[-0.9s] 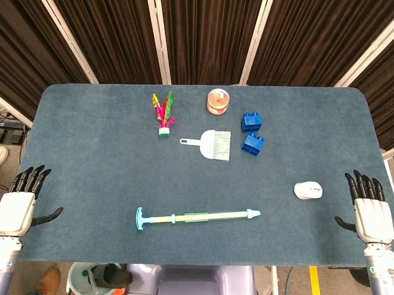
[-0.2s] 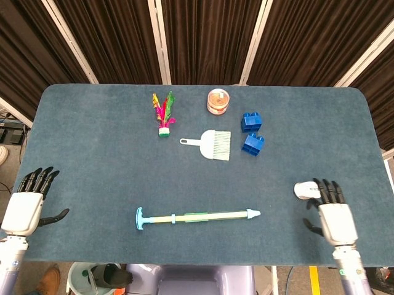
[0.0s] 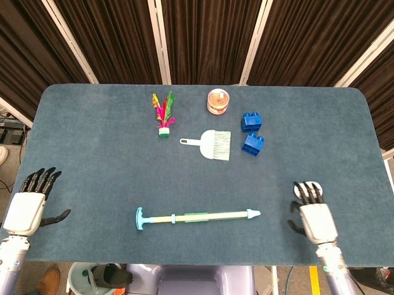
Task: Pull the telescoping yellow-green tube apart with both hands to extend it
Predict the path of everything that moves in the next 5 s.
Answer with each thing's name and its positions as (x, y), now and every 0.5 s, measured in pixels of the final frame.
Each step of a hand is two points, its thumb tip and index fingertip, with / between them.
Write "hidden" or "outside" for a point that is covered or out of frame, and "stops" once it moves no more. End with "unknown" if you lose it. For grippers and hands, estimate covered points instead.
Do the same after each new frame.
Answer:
telescoping yellow-green tube with blue ends: (198, 217) (198, 217) (198, 217) (198, 219) (197, 218) (196, 217) (196, 217) (197, 215) (200, 213) (204, 209) (206, 205)
left robot hand: (70, 210)/(61, 171) (78, 214)/(71, 175) (78, 216)/(72, 176) (79, 218)/(75, 178) (81, 219)/(77, 179) (86, 220)/(85, 185) (126, 216)/(127, 197) (145, 222)/(147, 201) (154, 218)/(155, 203) (153, 214)/(154, 206) (148, 213)/(149, 204)
right robot hand: (288, 221)/(292, 211) (262, 221)/(263, 207) (252, 223)/(251, 209) (242, 224)/(240, 208) (238, 222)/(235, 209) (236, 222)/(235, 208) (236, 221)/(234, 208) (239, 219)/(237, 206) (241, 217)/(240, 205) (247, 212)/(247, 200) (257, 206)/(257, 194)

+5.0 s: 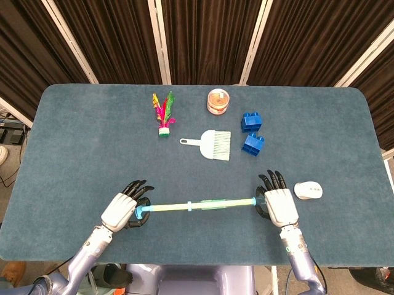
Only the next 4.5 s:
telescoping yellow-green tube with blue ends: (206, 205) (208, 204) (209, 203) (211, 201) (212, 201) (213, 201) (216, 202) (221, 209) stops
left robot hand: (148, 213)/(149, 204) (143, 218)/(143, 209) (135, 220)/(136, 211) (131, 221)/(131, 211) (127, 223)/(127, 213) (125, 223)/(126, 210) (128, 220)/(129, 190) (118, 215)/(118, 177) (98, 212)/(91, 170) (65, 203)/(48, 162)
right robot hand: (257, 206)/(257, 194) (267, 197)/(269, 186) (283, 192)/(284, 180) (293, 189)/(294, 175) (299, 185)/(301, 172) (302, 183)/(304, 171) (302, 187)/(304, 173) (309, 207)/(310, 172) (326, 216)/(330, 174) (328, 201)/(346, 159)

